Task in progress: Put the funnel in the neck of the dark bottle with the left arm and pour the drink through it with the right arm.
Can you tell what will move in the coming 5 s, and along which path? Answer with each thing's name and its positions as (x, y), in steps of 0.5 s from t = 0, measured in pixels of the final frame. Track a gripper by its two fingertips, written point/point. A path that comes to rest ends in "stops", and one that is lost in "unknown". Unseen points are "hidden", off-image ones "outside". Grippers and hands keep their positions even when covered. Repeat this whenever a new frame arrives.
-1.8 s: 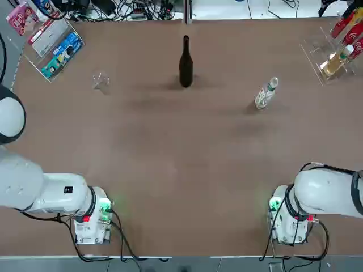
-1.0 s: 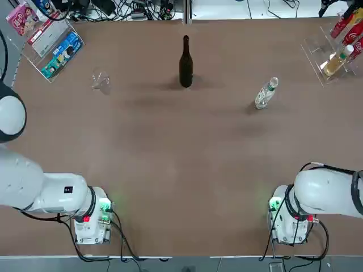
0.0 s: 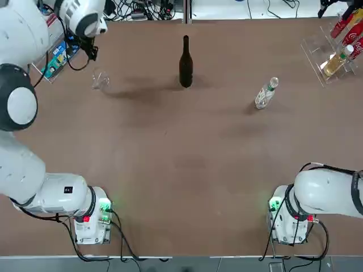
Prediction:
clear glass funnel: (101, 82) (101, 82) (101, 81) (101, 80) (106, 58) (123, 9) (154, 9) (175, 11) (182, 16) (183, 20) (183, 20)
left gripper: (97, 49)/(94, 60) (103, 58)/(100, 69) (107, 66)/(105, 76) (105, 67)/(103, 74) (108, 49)/(106, 55) (120, 7)/(118, 12) (147, 6)/(146, 11) (167, 7)/(166, 12) (175, 8)/(174, 14) (178, 10)/(176, 17) (178, 10)/(176, 18)
right gripper: (319, 17)/(343, 19) (319, 17)/(342, 20) (319, 18)/(342, 20) (318, 19)/(342, 21) (319, 20)/(342, 22) (320, 20)/(343, 23) (323, 34)/(337, 33) (324, 47)/(326, 53) (313, 61)/(313, 75) (299, 73)/(303, 88) (289, 78)/(294, 96)

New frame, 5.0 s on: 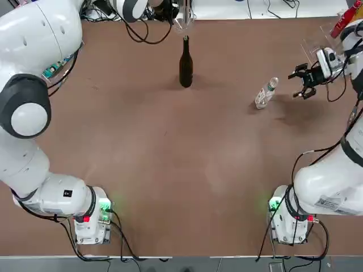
clear plastic drink bottle: (266, 94) (266, 94) (266, 94) (266, 94) (266, 94) (266, 94) (266, 94) (267, 91) (269, 85) (271, 80) (281, 58)
left gripper: (178, 10)/(176, 18) (178, 10)/(176, 18) (178, 10)/(176, 18) (178, 10)/(176, 18) (179, 11)/(177, 19) (180, 8)/(175, 20) (165, 6)/(161, 19) (154, 11)/(153, 22) (155, 19)/(155, 29) (155, 27)/(157, 35) (154, 35)/(158, 43)
right gripper: (289, 78)/(294, 96) (282, 82)/(286, 101) (276, 85)/(279, 104) (272, 86)/(274, 105) (268, 87)/(270, 105) (265, 88)/(267, 104) (264, 90)/(264, 103) (265, 88)/(264, 99) (266, 83)/(266, 93) (268, 77)/(267, 87) (278, 56)/(278, 66)

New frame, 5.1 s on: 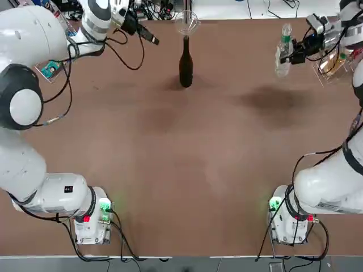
clear plastic drink bottle: (284, 53) (285, 37) (275, 28) (259, 24) (243, 25) (233, 30) (223, 34) (212, 37) (206, 42) (199, 47) (196, 47)
left gripper: (154, 36)/(158, 44) (174, 39)/(172, 53) (176, 28)/(177, 46) (178, 24)/(180, 44) (180, 25)/(183, 45) (183, 28)/(185, 46) (185, 30)/(186, 43) (187, 32)/(186, 41) stops
right gripper: (281, 51)/(280, 61) (280, 39)/(281, 46) (271, 26)/(270, 34) (255, 21)/(253, 28) (240, 23)/(237, 31) (231, 30)/(226, 38) (223, 34)/(216, 41) (214, 37)/(205, 45) (210, 42)/(199, 48) (206, 46)/(193, 51) (205, 47)/(189, 49)

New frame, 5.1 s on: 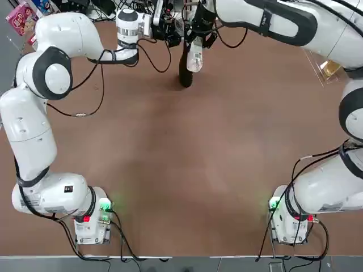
clear plastic drink bottle: (195, 47) (191, 49) (188, 49) (187, 47) (186, 46) (188, 42) (192, 37) (197, 32) (210, 17) (232, 6) (254, 5)
left gripper: (187, 32)/(186, 41) (187, 32)/(186, 41) (187, 32)/(186, 41) (187, 32)/(186, 41) (187, 32)/(186, 41) (187, 32)/(186, 41) (187, 32)/(186, 41) (187, 32)/(186, 41) (187, 29)/(186, 43) (182, 26)/(181, 45) (161, 26)/(158, 44)
right gripper: (205, 46)/(188, 48) (200, 49)/(184, 48) (199, 48)/(182, 46) (198, 47)/(181, 45) (197, 46)/(180, 43) (198, 42)/(182, 40) (202, 36)/(185, 36) (205, 29)/(189, 32) (216, 14)/(203, 20) (235, 3)/(224, 8) (252, 3)/(246, 9)

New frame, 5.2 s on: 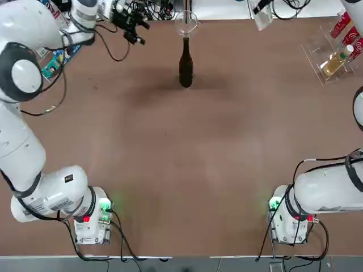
clear plastic drink bottle: (261, 7) (275, 17) (279, 33) (277, 58) (272, 79) (270, 89) (271, 91) stops
left gripper: (149, 26)/(144, 43) (127, 7)/(124, 22) (99, 4)/(96, 17) (88, 7)/(80, 17) (80, 9)/(69, 15) (73, 12)/(61, 15) (75, 14)/(63, 15) stops
right gripper: (258, 5)/(254, 12) (272, 20)/(271, 27) (275, 34)/(275, 43) (273, 58)/(273, 67) (269, 77)/(268, 87) (267, 86)/(266, 95) (268, 87)/(268, 97) (269, 88)/(268, 98) (270, 88)/(269, 100) (273, 86)/(273, 100) (276, 85)/(276, 101)

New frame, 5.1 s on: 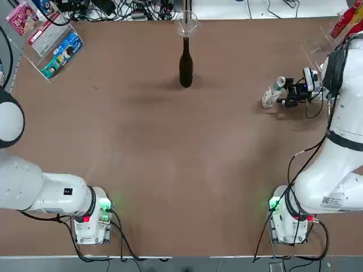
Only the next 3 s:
right gripper: (276, 84)/(277, 101) (288, 77)/(290, 92) (299, 70)/(303, 83) (309, 53)/(316, 59) (318, 36)/(329, 36) (319, 26)/(335, 27) (320, 16)/(342, 19)

